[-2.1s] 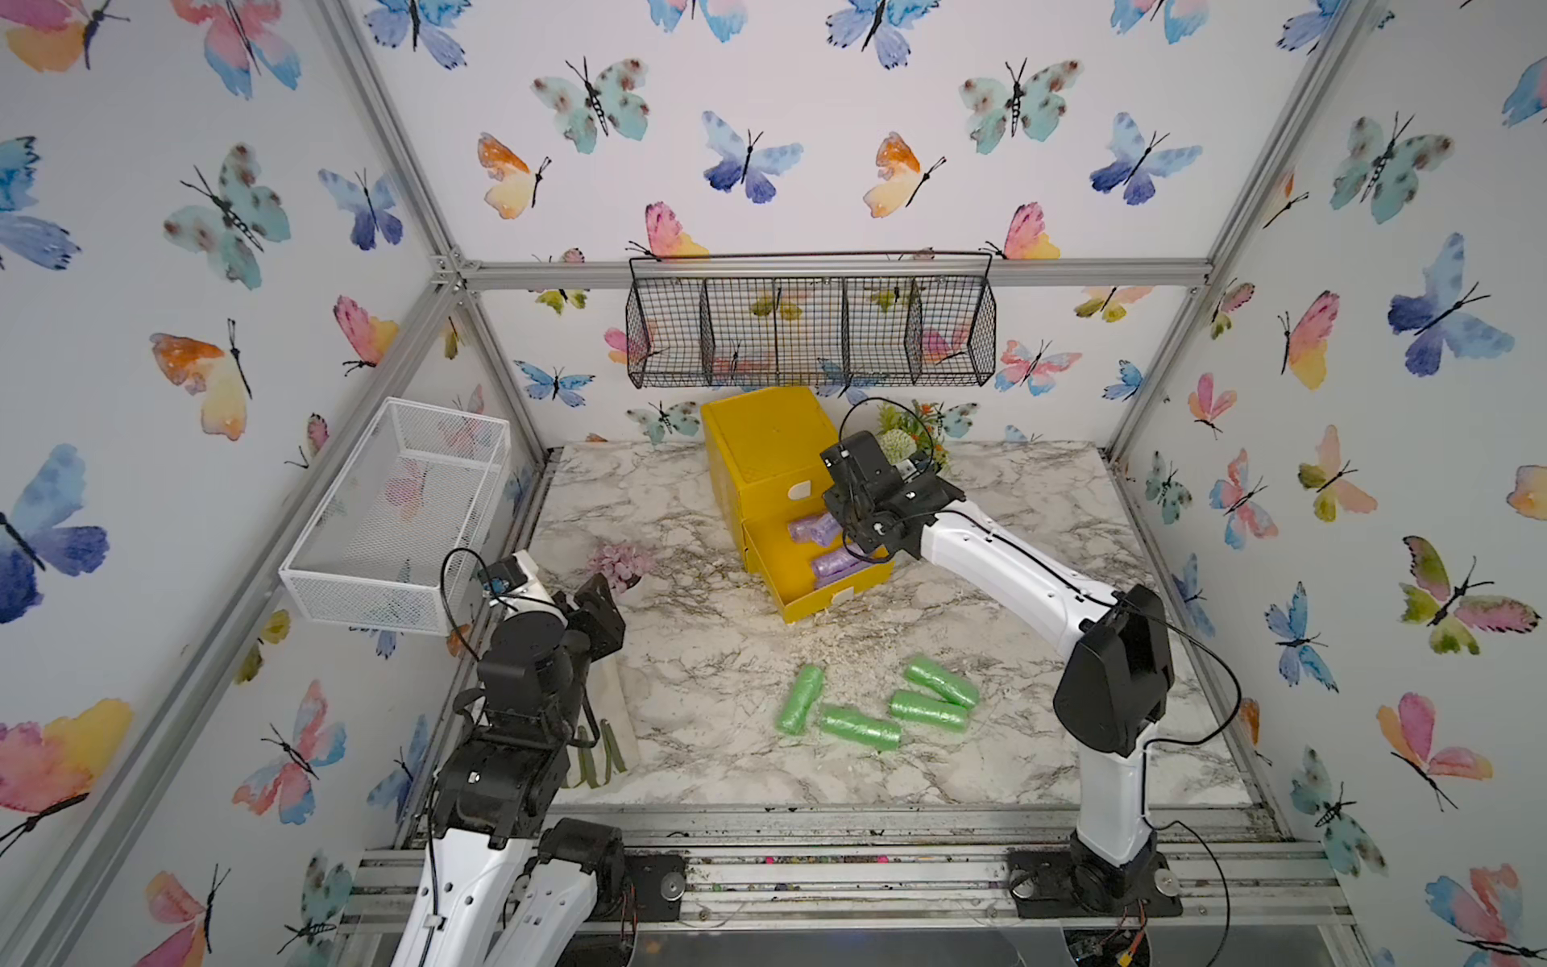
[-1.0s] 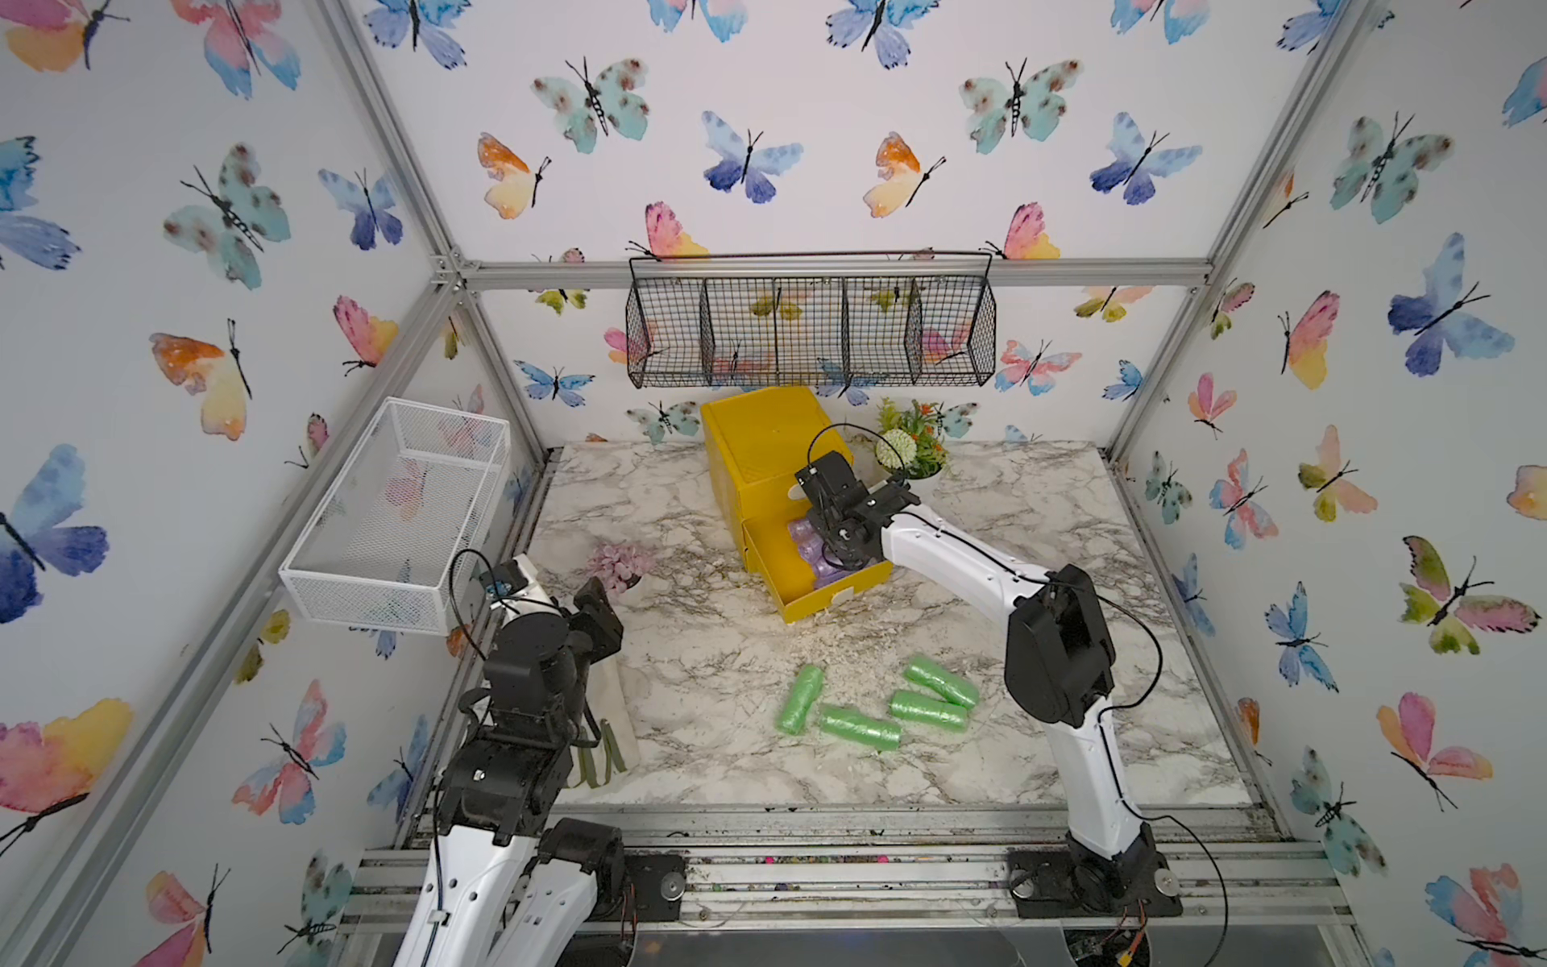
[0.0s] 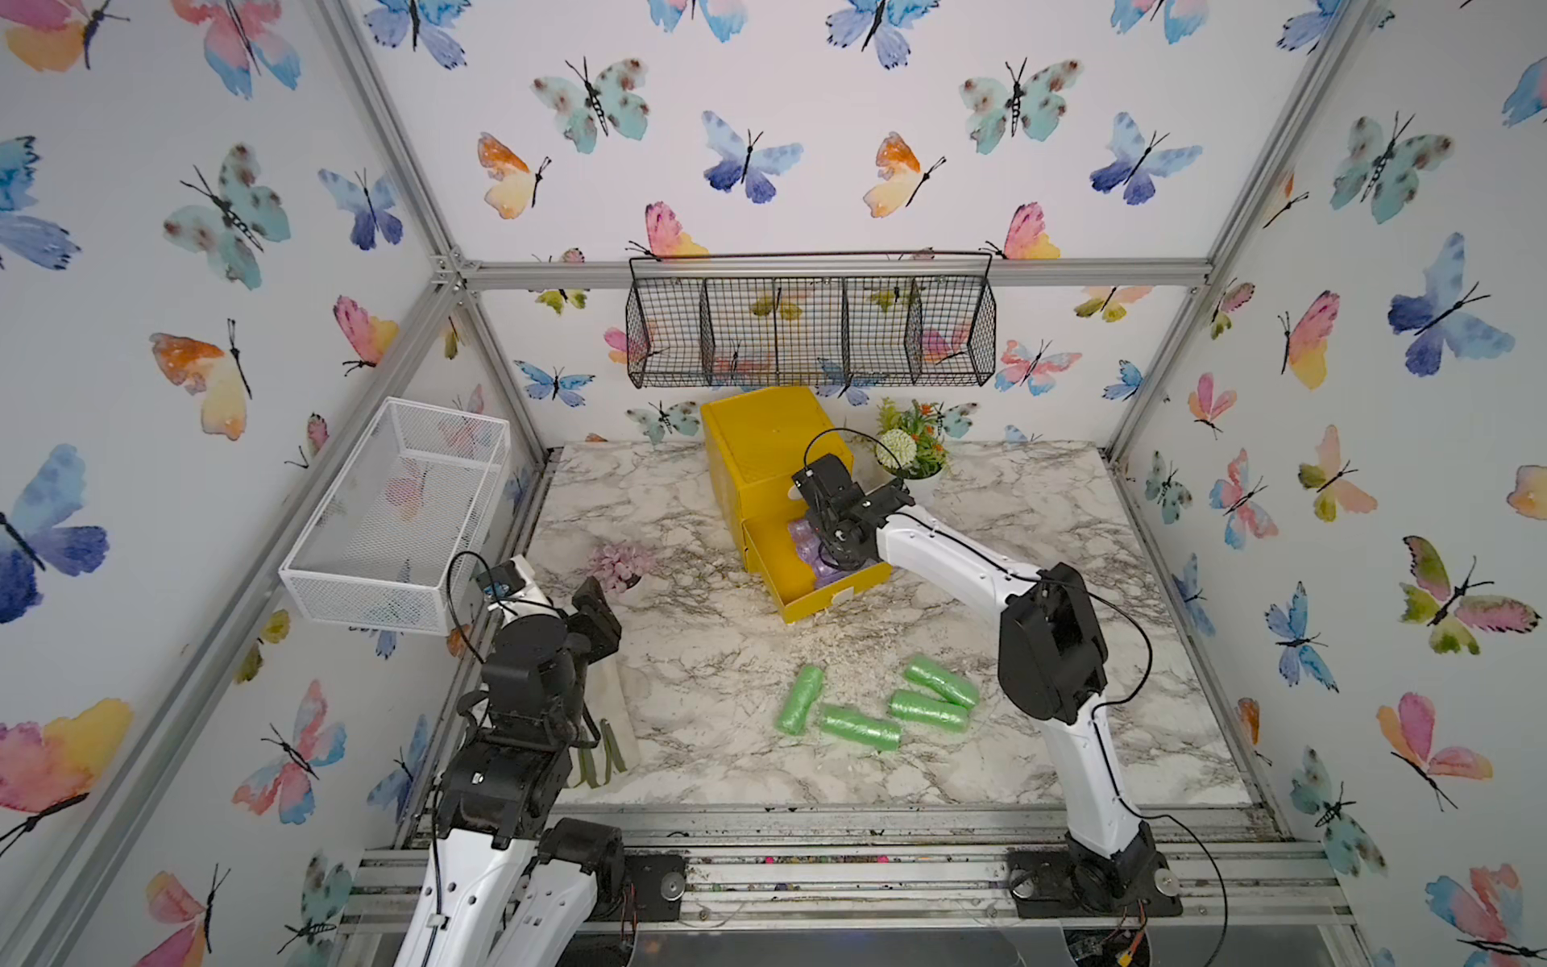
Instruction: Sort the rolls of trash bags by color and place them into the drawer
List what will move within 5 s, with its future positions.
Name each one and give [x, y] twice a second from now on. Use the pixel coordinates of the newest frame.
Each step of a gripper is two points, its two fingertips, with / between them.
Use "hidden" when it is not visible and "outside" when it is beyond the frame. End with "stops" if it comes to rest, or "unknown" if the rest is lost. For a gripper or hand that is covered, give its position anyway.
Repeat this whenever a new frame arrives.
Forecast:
robot's left gripper: [552, 602]/[594, 581] [548, 603]/[593, 581] [547, 603]/[593, 581] [546, 603]/[592, 581] [545, 605]/[591, 583] [533, 594]/[581, 572] [612, 520]/[655, 507] [695, 434]/[731, 423] [717, 436]/[755, 431] [695, 447]/[734, 442] [705, 448]/[736, 444]
robot's right gripper: [827, 522]/[835, 534] [827, 524]/[838, 539] [830, 519]/[840, 535] [828, 516]/[839, 534] [823, 516]/[836, 537] [833, 524]/[847, 541] [885, 524]/[907, 534] [921, 561]/[946, 565] [924, 587]/[949, 590] [917, 597]/[941, 600] [918, 618]/[935, 620]

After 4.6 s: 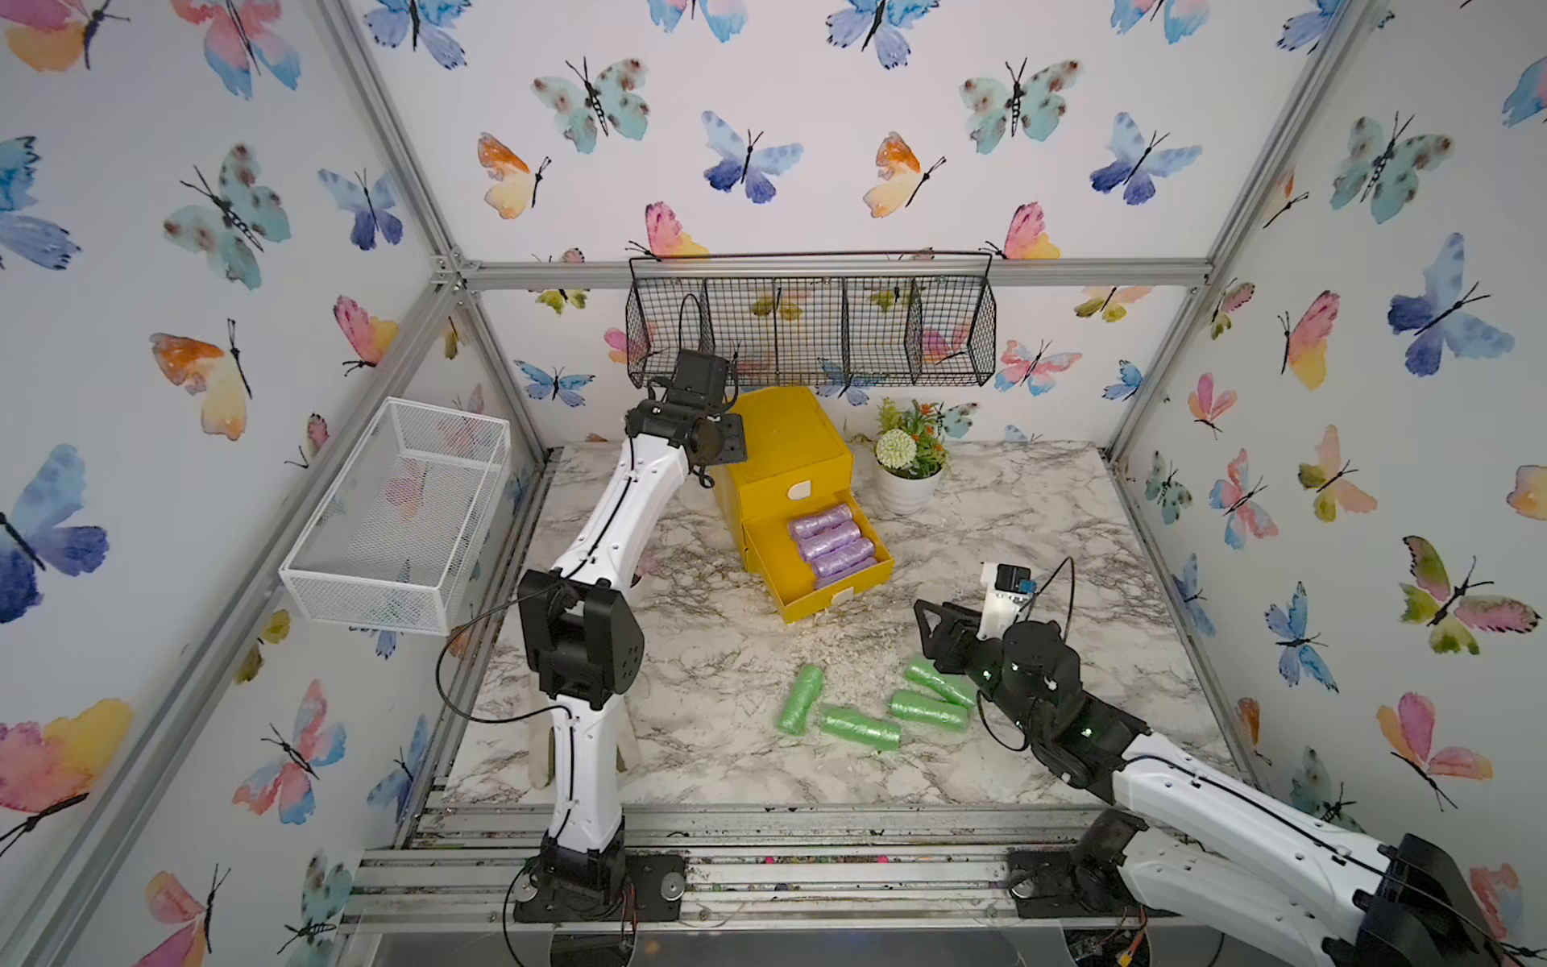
purple trash bag roll: [829, 539] [829, 539] [829, 539] [829, 539] [824, 537] [812, 510] [803, 496] hidden hidden hidden hidden
yellow middle drawer: [817, 556] [817, 556] [817, 556] [817, 556] [812, 554] [803, 534] [795, 522] [788, 513] stops
robot's right gripper: [916, 604]/[941, 607] [916, 621]/[929, 622] [893, 625]/[902, 626] [863, 602]/[870, 603] [842, 578]/[850, 580] [826, 548]/[834, 550] [820, 524]/[828, 527] [810, 508]/[819, 511] [805, 499]/[813, 503] [804, 495]/[814, 501] [842, 508]/[857, 515]

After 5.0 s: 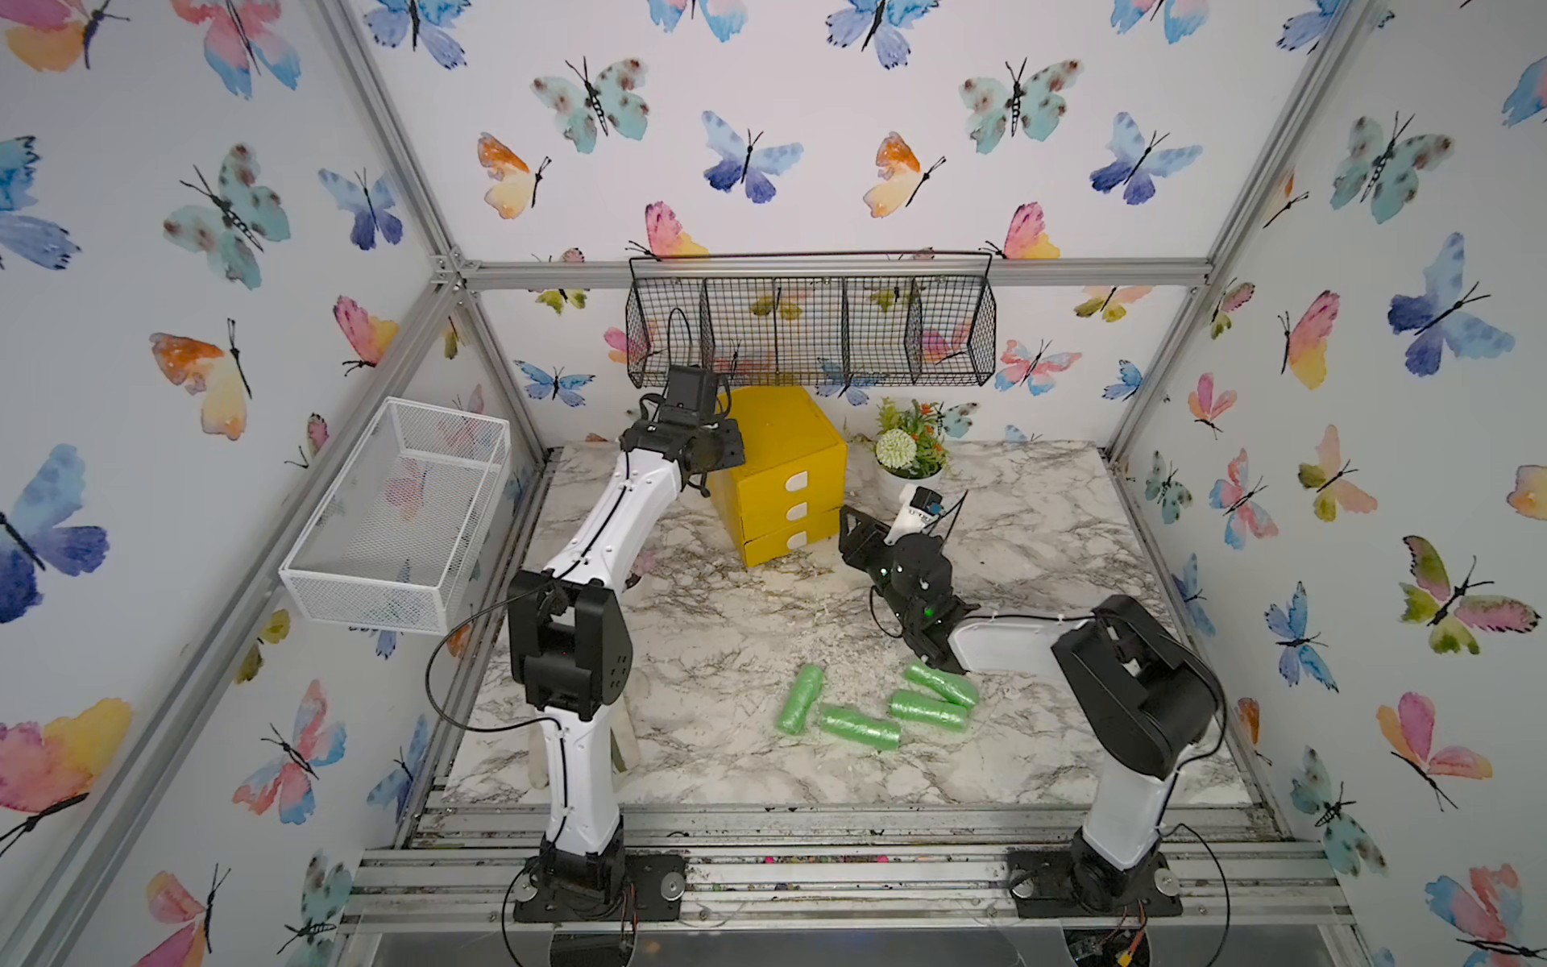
yellow bottom drawer: [783, 532] [783, 532] [783, 532] [783, 532] [783, 532] [783, 532] [783, 532] [785, 535] [797, 548] [812, 568] [815, 571]
robot's left gripper: [710, 451]/[739, 445] [691, 452]/[725, 446] [612, 513]/[652, 503] [598, 570]/[636, 555] [586, 578]/[625, 560] stops
robot's right gripper: [842, 508]/[857, 515] [900, 521]/[916, 530] [907, 550]/[921, 565] [841, 545]/[854, 568] [808, 544]/[816, 567] [793, 526]/[801, 550] [790, 529]/[797, 552] [792, 534]/[799, 555] [810, 564]/[817, 585] [829, 601]/[839, 622] [830, 604]/[842, 626]

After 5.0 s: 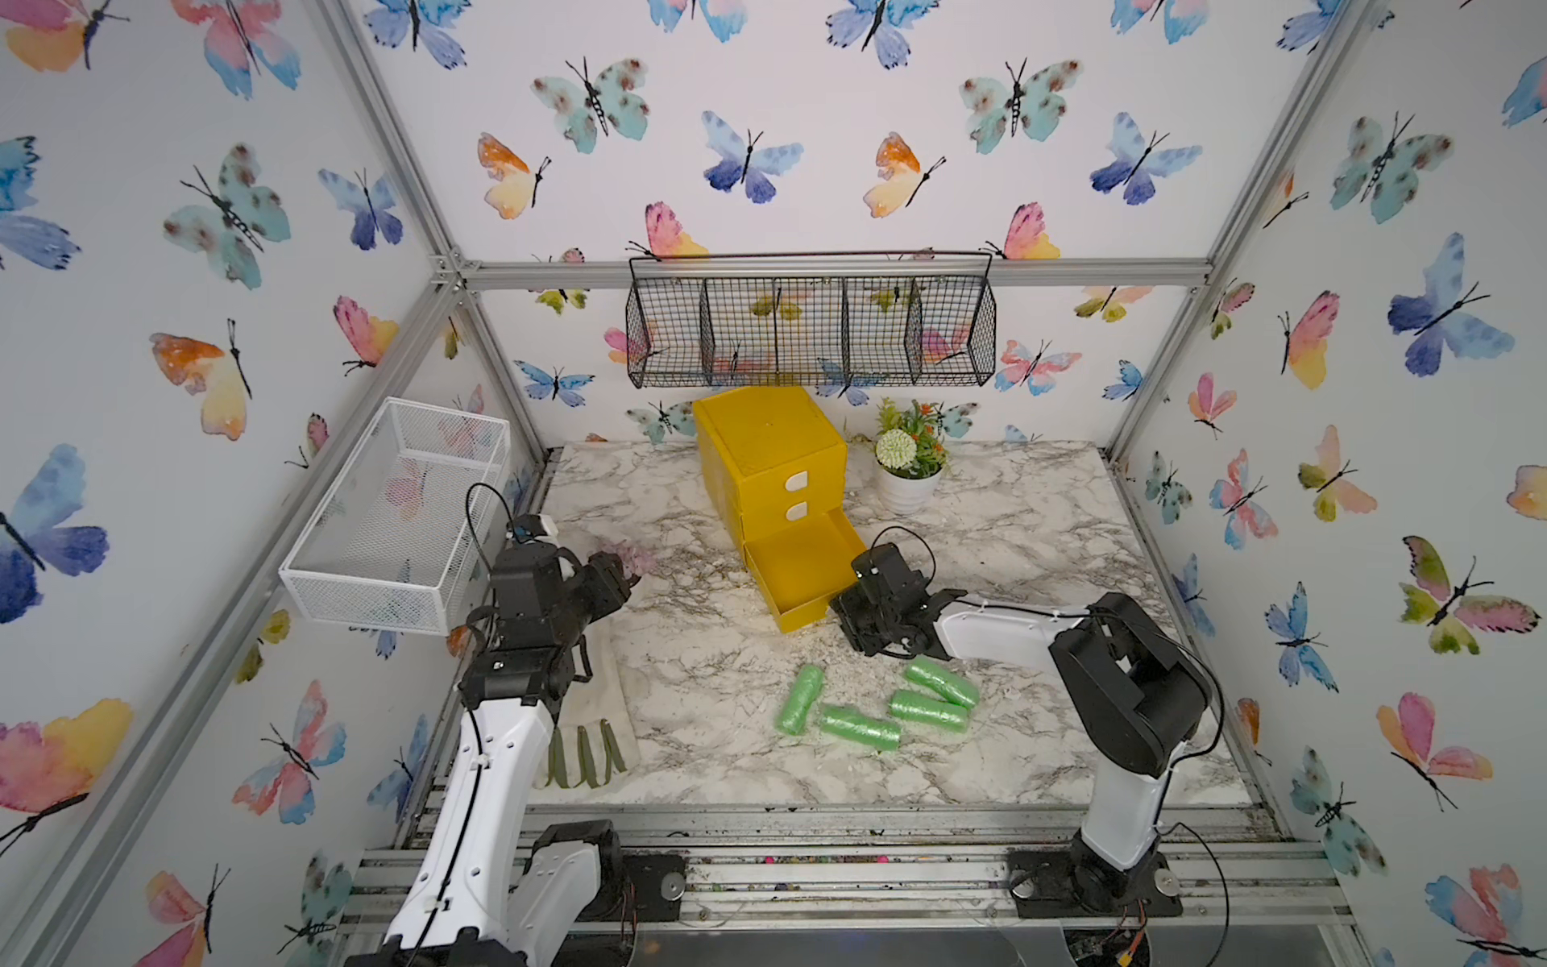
green trash bag roll: [800, 699] [800, 699] [800, 699] [800, 699] [800, 699] hidden hidden hidden hidden [829, 578] [831, 576]
robot's left gripper: [580, 577]/[618, 558] [579, 578]/[618, 558] [592, 578]/[627, 562] [732, 602]/[761, 604] [789, 681]/[821, 694] [782, 704]/[810, 719] [794, 676]/[807, 684] [832, 549]/[843, 558] [820, 553]/[830, 565] [813, 579]/[822, 590] [817, 580]/[828, 593]
robot's right gripper: [830, 604]/[842, 626] [833, 591]/[850, 621] [852, 564]/[880, 584] [931, 576]/[964, 595] [956, 576]/[989, 594] [951, 588]/[984, 607] [954, 587]/[987, 606] [961, 584]/[993, 602] [960, 589]/[992, 607] [958, 607]/[989, 625] [958, 611]/[989, 629]

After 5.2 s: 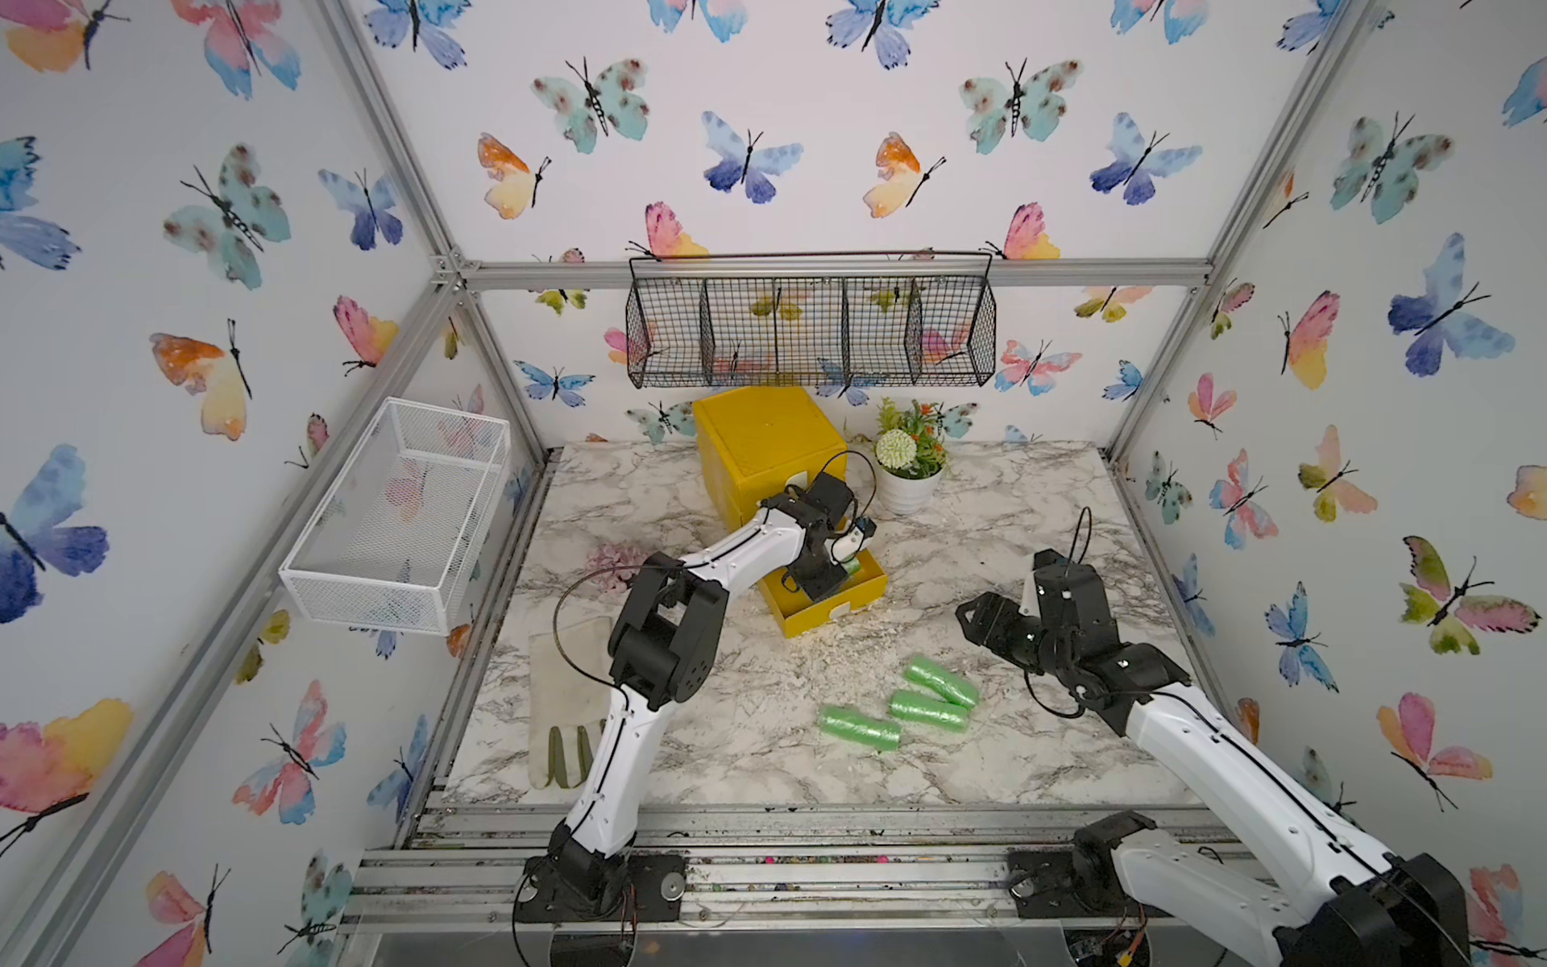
green trash bag roll: [861, 725] [861, 725] [861, 725] [861, 725] [861, 725] [861, 725] [861, 725] [863, 723] [853, 696] [842, 641] [831, 586]
robot's left gripper: [817, 575]/[830, 591] [818, 568]/[831, 585] [808, 472]/[830, 492] [708, 526]/[753, 547] [672, 565]/[720, 578] [663, 567]/[710, 578] stops
robot's right gripper: [958, 611]/[990, 629] [958, 611]/[989, 630] [958, 611]/[989, 630] [942, 604]/[970, 614] [857, 672]/[889, 657] [840, 736]/[869, 707] [851, 737]/[875, 711] [852, 736]/[871, 715] [846, 703]/[855, 695] [834, 549]/[846, 548] [832, 548]/[838, 555]

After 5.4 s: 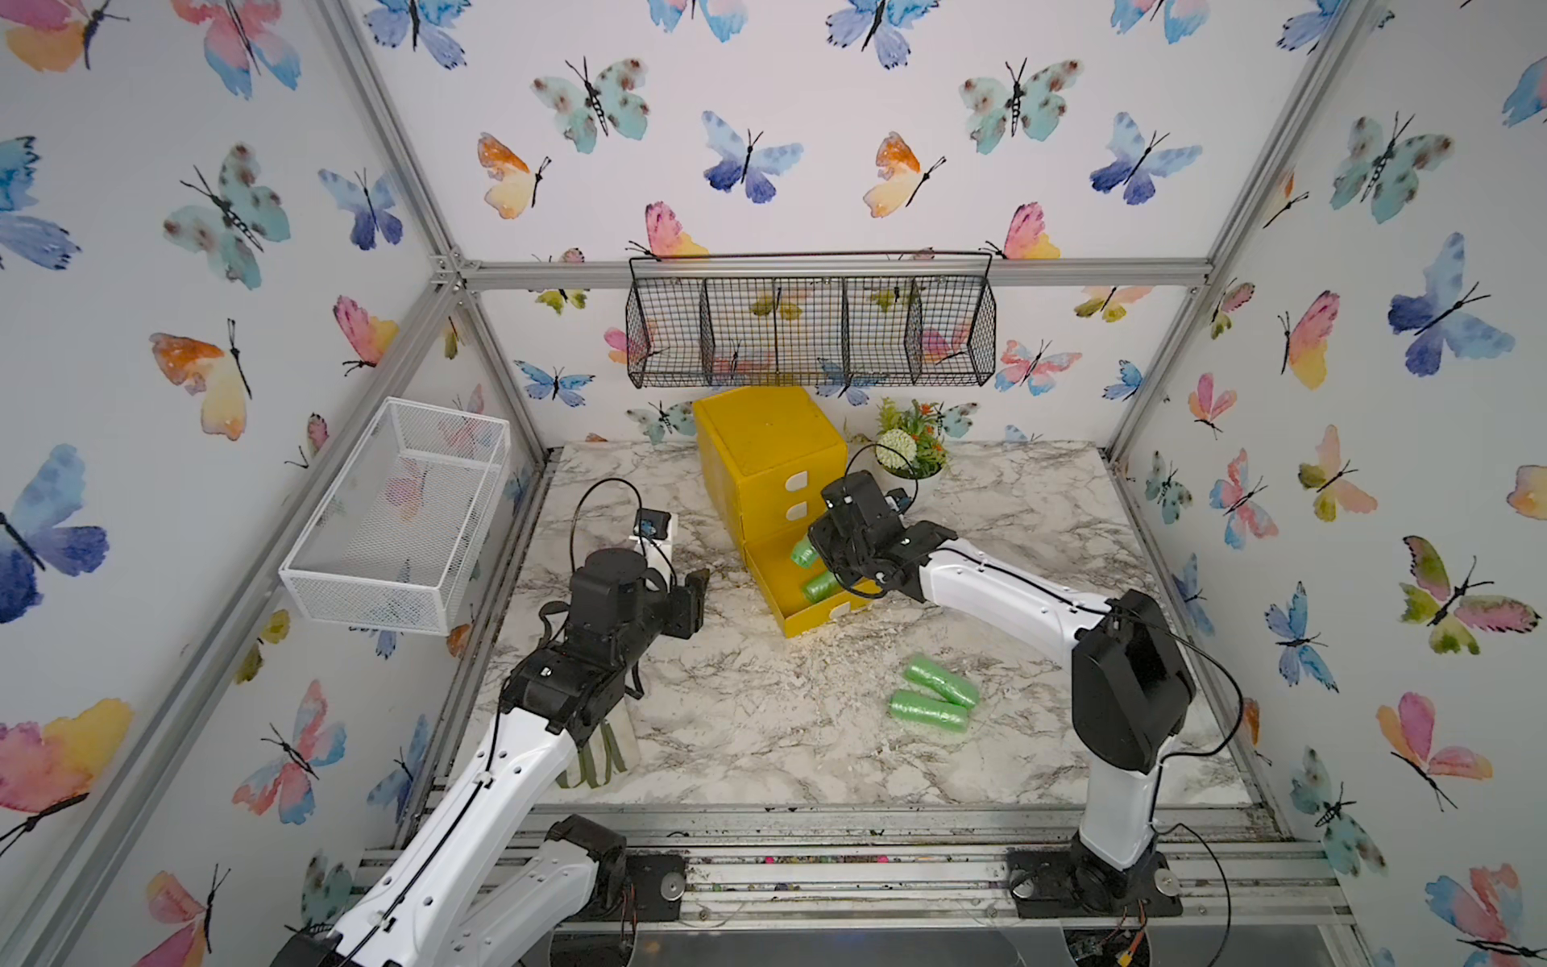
robot's left gripper: [661, 565]/[706, 573] [662, 565]/[707, 573] [664, 565]/[710, 574] [666, 566]/[712, 575] [666, 566]/[712, 575] [665, 566]/[712, 575] [684, 580]/[727, 588] [826, 634]/[859, 671] [893, 685]/[910, 733] [916, 689]/[924, 736] [934, 688]/[939, 731]
robot's right gripper: [815, 532]/[820, 540] [810, 545]/[815, 552] [815, 548]/[820, 556] [819, 550]/[826, 562] [823, 553]/[833, 569] [833, 504]/[847, 523] [932, 544]/[953, 561] [1034, 583]/[1060, 603] [1045, 606]/[1076, 626] stops

